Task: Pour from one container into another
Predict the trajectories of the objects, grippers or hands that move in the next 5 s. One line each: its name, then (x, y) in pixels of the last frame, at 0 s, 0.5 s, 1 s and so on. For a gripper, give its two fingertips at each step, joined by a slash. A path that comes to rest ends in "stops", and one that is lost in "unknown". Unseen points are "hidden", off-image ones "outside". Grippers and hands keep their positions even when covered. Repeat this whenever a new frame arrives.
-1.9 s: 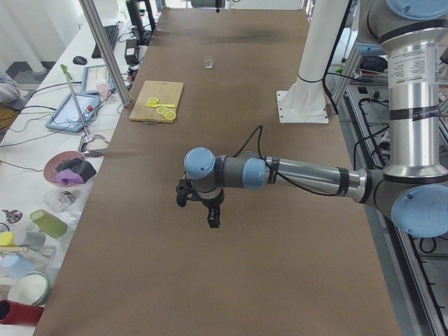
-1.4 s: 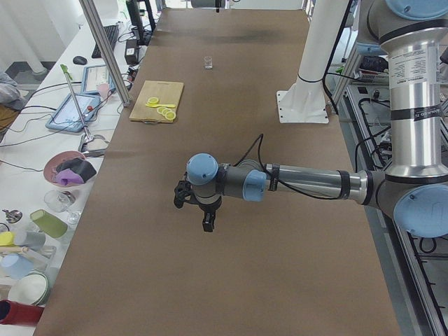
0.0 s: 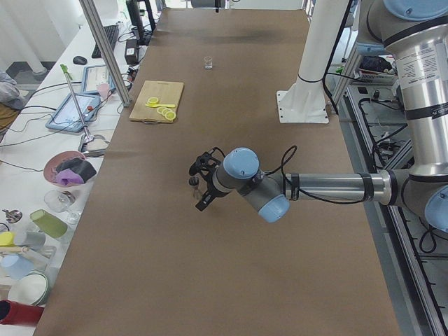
robot's left gripper: (198, 199)/(215, 184) (202, 193)/(220, 183) (205, 187)/(222, 180) (210, 186)/(226, 177) (217, 187)/(231, 175) (219, 189)/(232, 177) (224, 189)/(234, 176) (229, 195)/(235, 180) (230, 201)/(233, 185) (228, 205)/(231, 189) (227, 215)/(227, 197)
robot's right gripper: (217, 16)/(219, 11) (213, 19)/(213, 14) (210, 23)/(207, 19) (210, 34)/(204, 31) (211, 36)/(203, 33) (213, 38)/(205, 36) (216, 39)/(207, 38) (218, 41)/(208, 41) (221, 46)/(210, 46) (221, 50)/(209, 50) (216, 55)/(204, 53)

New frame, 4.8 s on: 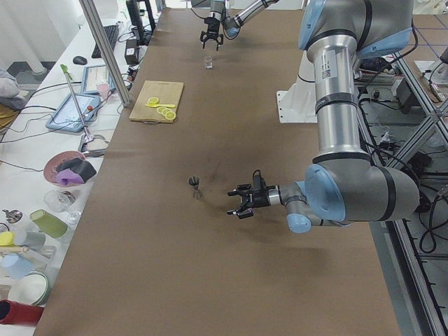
steel jigger: (195, 188) (195, 188) (195, 188) (195, 188) (195, 188) (195, 188) (195, 188) (195, 187) (194, 180) (194, 174) (193, 163)
small clear glass cup: (208, 62) (208, 62) (208, 62) (208, 62) (208, 62) (208, 62) (208, 62) (208, 62) (206, 57) (205, 52) (203, 47)
robot's left gripper: (227, 212)/(228, 195) (223, 213)/(222, 195) (220, 204)/(219, 186) (216, 199)/(214, 182) (207, 201)/(204, 184) (203, 196)/(200, 180) (199, 198)/(195, 183) (194, 196)/(191, 185) (192, 193)/(191, 189) (191, 189)/(190, 185) (189, 171)/(189, 167)
robot's right gripper: (217, 54)/(205, 52) (216, 58)/(203, 56) (215, 62)/(202, 60) (213, 64)/(201, 62) (213, 67)/(201, 65) (212, 68)/(202, 66) (212, 69)/(203, 68) (212, 70)/(204, 69) (211, 69)/(204, 68) (209, 63)/(202, 62) (206, 56)/(199, 56)

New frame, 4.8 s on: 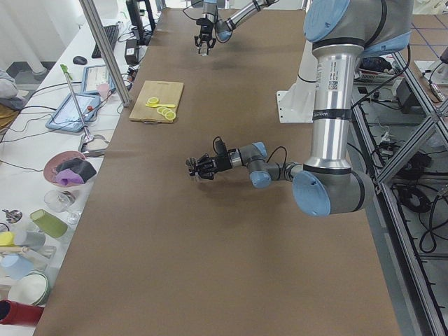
steel jigger: (193, 169) (194, 150) (195, 131) (195, 111) (197, 96) (198, 81) (200, 74) (203, 70) (205, 66) (207, 64) (209, 63)
small clear glass cup: (204, 49) (203, 44) (201, 38) (200, 33) (200, 32) (199, 32) (196, 29) (193, 26) (191, 25) (192, 30) (198, 32)
robot's left gripper: (190, 176)/(189, 173) (190, 158)/(191, 155) (191, 137)/(192, 134) (192, 115)/(193, 113) (194, 94)/(196, 93) (195, 82)/(197, 81) (197, 74)/(199, 73) (200, 71)/(203, 69) (201, 68)/(203, 67) (202, 66)/(205, 65) (206, 64)/(209, 63)
robot's right gripper: (207, 58)/(200, 57) (202, 51)/(195, 49) (200, 45)/(193, 43) (204, 42)/(196, 42) (205, 42)/(196, 42) (204, 41)/(196, 41) (201, 40)/(193, 40) (197, 36)/(188, 36) (195, 34)/(186, 33) (195, 37)/(187, 37) (201, 43)/(192, 42)

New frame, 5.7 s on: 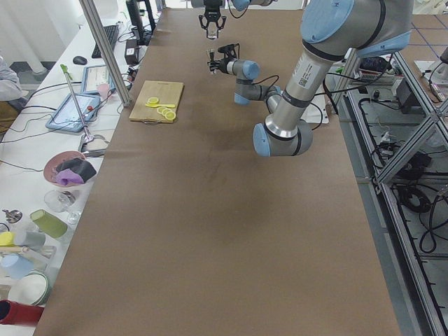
small clear glass cup: (212, 32) (212, 33) (209, 33) (208, 34) (209, 36) (210, 37) (211, 36) (211, 37) stops

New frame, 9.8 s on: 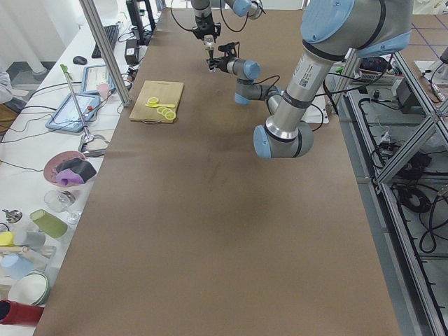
steel jigger: (211, 60) (211, 60) (211, 60) (211, 60) (210, 66) (209, 72) (207, 89) (204, 117) (201, 133) (199, 149) (197, 160)
small clear glass cup: (209, 41) (208, 42) (208, 41) (208, 39) (205, 35) (201, 30) (199, 30) (198, 35) (200, 38) (202, 42) (203, 44)
robot's left gripper: (207, 62)/(210, 60) (207, 61)/(210, 60) (207, 61)/(210, 60) (207, 62)/(210, 60) (207, 63)/(210, 62) (205, 72)/(208, 70) (202, 93)/(205, 91) (199, 118)/(202, 116) (195, 139)/(198, 138) (193, 155)/(196, 152) (195, 168)/(197, 164)
robot's right gripper: (215, 45)/(206, 47) (214, 46)/(205, 47) (214, 45)/(205, 47) (213, 45)/(204, 47) (210, 42)/(201, 42) (204, 36)/(196, 36) (203, 39)/(194, 38) (202, 44)/(194, 43) (203, 48)/(195, 47) (206, 52)/(199, 50) (207, 54)/(200, 52)

